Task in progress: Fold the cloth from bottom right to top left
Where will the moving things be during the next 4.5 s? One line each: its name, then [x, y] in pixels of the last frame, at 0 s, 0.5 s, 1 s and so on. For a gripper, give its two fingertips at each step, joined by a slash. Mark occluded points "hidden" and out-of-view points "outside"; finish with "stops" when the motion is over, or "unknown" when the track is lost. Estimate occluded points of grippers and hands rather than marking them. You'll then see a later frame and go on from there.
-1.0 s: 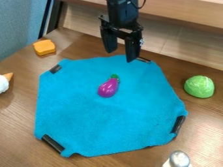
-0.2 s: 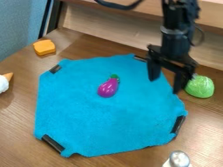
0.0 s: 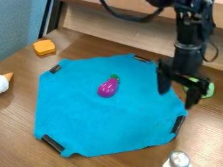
blue cloth: [106, 105] [106, 105] [106, 105] [108, 106] [108, 106] [105, 102] [98, 97] [93, 93] [90, 96] [89, 100]
purple toy eggplant: [109, 87] [109, 87] [109, 87] [112, 88] [116, 90] [120, 91] hidden hidden hidden hidden
black robot gripper: [162, 93]/[188, 108] [167, 113]/[194, 129] [169, 125]/[189, 137] [173, 129]/[182, 134] [172, 115]/[177, 117] [154, 77]/[158, 77] [113, 60]/[118, 60] [80, 58]/[85, 57] [72, 59]/[81, 60] [71, 60]/[83, 63]

